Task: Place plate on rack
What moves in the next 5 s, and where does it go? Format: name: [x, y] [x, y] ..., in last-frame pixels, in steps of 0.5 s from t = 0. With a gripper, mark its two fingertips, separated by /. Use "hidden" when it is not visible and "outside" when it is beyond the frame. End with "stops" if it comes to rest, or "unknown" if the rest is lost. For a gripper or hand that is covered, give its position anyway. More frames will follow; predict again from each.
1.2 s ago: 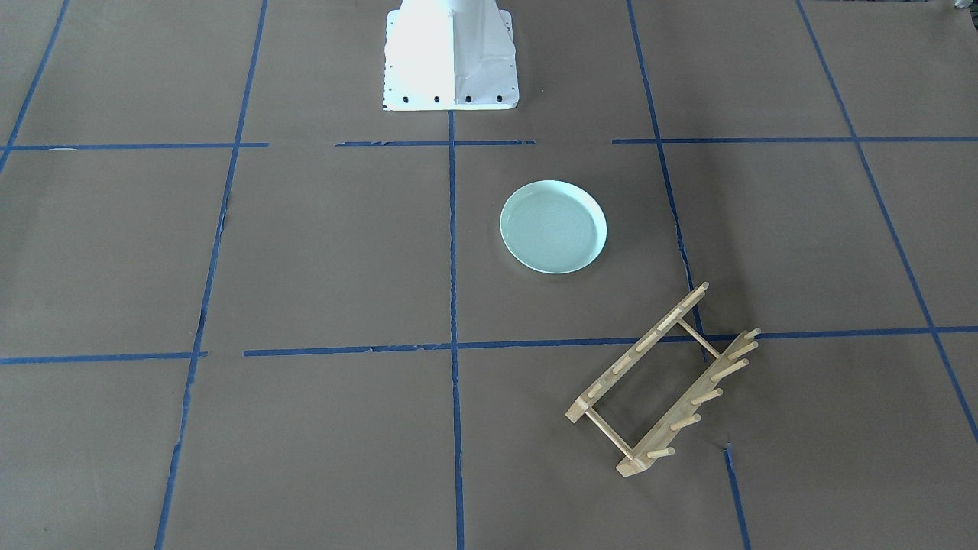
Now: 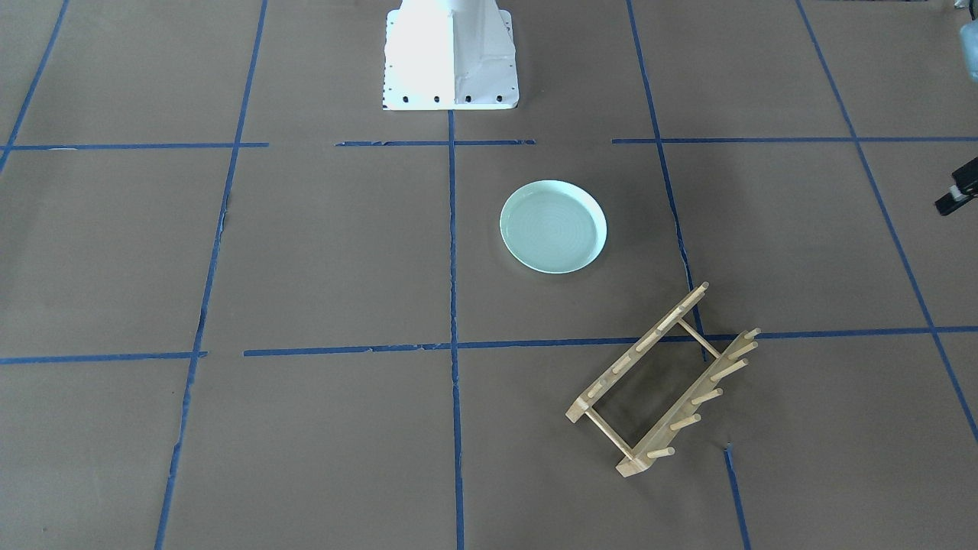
pale green plate: [553, 226] [553, 226] [553, 226] [553, 226] [553, 226] [548, 224] [537, 219] [537, 227] [547, 245] [567, 270] [649, 342]
robot's left gripper: outside/[926, 218] [759, 257]/[704, 260] [584, 249]/[529, 268] [522, 242]/[475, 266] [516, 246]/[485, 262] [517, 247]/[496, 258] [497, 243]/[496, 244] [460, 217]/[459, 217] [446, 205]/[444, 205] [580, 241]/[580, 240] [682, 334]/[682, 333]

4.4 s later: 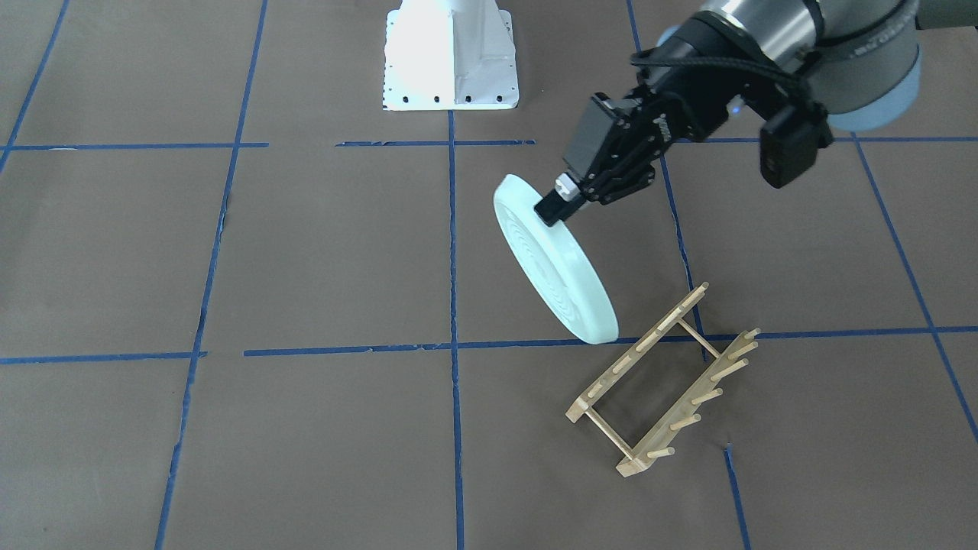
pale green plate: [555, 260] [637, 332] [688, 381] [688, 395] [681, 402] [667, 403] [654, 404] stops
robot's left gripper: [560, 227]/[559, 226] [674, 325]/[674, 324] [703, 366]/[703, 366] [706, 384]/[706, 384] [680, 386]/[680, 386] [673, 388]/[670, 389] [703, 360]/[680, 364] [811, 302]/[765, 302] outside/[932, 256] outside outside

